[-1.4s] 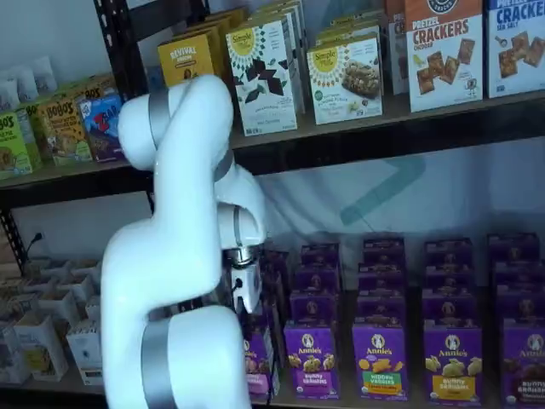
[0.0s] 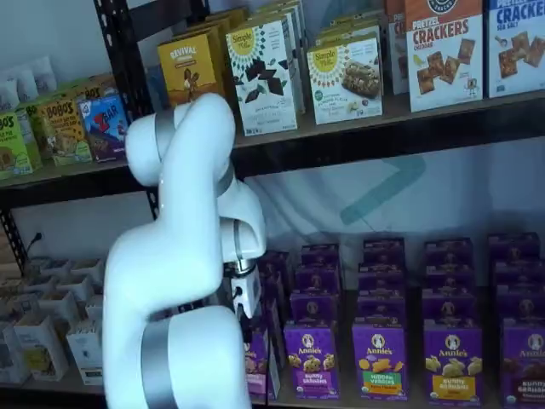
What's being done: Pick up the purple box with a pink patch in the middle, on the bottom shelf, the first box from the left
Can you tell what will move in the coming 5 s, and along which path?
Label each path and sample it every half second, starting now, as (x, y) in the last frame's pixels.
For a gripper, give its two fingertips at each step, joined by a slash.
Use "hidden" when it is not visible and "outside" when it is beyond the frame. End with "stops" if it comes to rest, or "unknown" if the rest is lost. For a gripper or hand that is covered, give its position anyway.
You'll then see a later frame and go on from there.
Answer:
purple box with pink patch: (248, 359) (248, 359) (248, 359) (248, 359) (248, 359) (248, 359) (248, 360) (248, 362) (252, 365) (258, 366) (263, 366)
gripper: (248, 338)/(257, 313) (250, 341)/(259, 316) (252, 350)/(260, 325) (252, 356)/(260, 331) (252, 356)/(260, 334) (253, 356)/(259, 337) (254, 355)/(259, 340) (255, 354)/(259, 343) (256, 355)/(260, 344) (259, 354)/(263, 342) (264, 351)/(268, 338)

